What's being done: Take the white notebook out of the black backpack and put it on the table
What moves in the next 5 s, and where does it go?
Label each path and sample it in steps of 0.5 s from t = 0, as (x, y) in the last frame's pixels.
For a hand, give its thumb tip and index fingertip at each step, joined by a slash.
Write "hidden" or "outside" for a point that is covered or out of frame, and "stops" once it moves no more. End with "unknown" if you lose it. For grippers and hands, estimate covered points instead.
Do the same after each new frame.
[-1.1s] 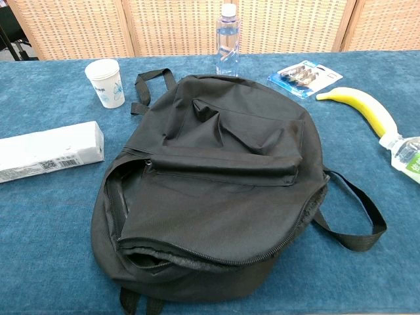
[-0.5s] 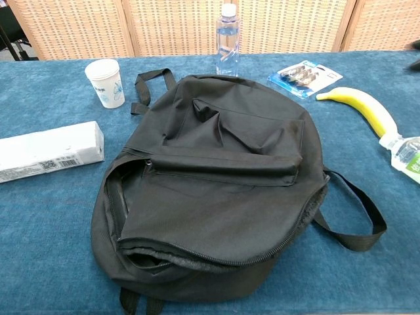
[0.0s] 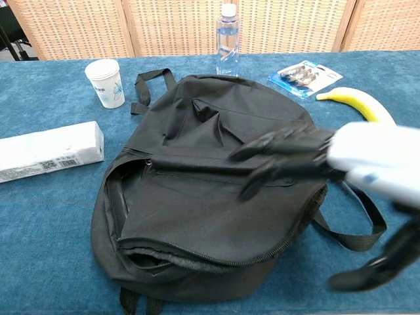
black backpack: (210, 188) (210, 188) (210, 188) (209, 188) (207, 187) (205, 180) (205, 171) (205, 166) (206, 163) (207, 160) (207, 154)
left robot hand: outside outside outside outside outside outside (22, 196)/(89, 89) (88, 220)/(154, 126) (163, 252)/(229, 174) (187, 252)/(255, 182) (210, 224)/(266, 179)
right robot hand: (331, 283)/(241, 198) (282, 265)/(250, 215) (259, 242)/(252, 211) (238, 158)/(245, 133) (239, 107)/(250, 100) (239, 82)/(251, 77) (252, 61)/(266, 54) (256, 51)/(271, 43) (257, 44)/(271, 35) (260, 41)/(276, 31) (260, 28)/(276, 19)

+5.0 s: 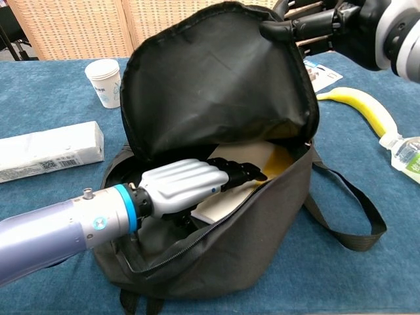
black backpack: (207, 154) (208, 150) (208, 147) (211, 147) (214, 153) (215, 164) (212, 174) (212, 182) (213, 184) (214, 188) (214, 188)
white notebook with yellow stripe: (240, 179) (244, 172) (243, 164) (229, 154) (162, 138) (30, 106) (4, 89) (3, 122) (16, 145) stops
left robot hand: (210, 224)/(266, 179) (222, 210)/(263, 176) (222, 197)/(241, 184) (206, 172)/(225, 163) (149, 105)/(171, 96) (41, 7)/(71, 17) outside outside outside outside outside
right robot hand: (260, 28)/(276, 19) (259, 23)/(276, 14) (263, 19)/(280, 10) (277, 21)/(293, 13) (293, 34)/(308, 26) (298, 56)/(311, 48) (290, 75)/(303, 67) (286, 89)/(298, 81) (301, 115)/(294, 89) (345, 172)/(287, 93) outside

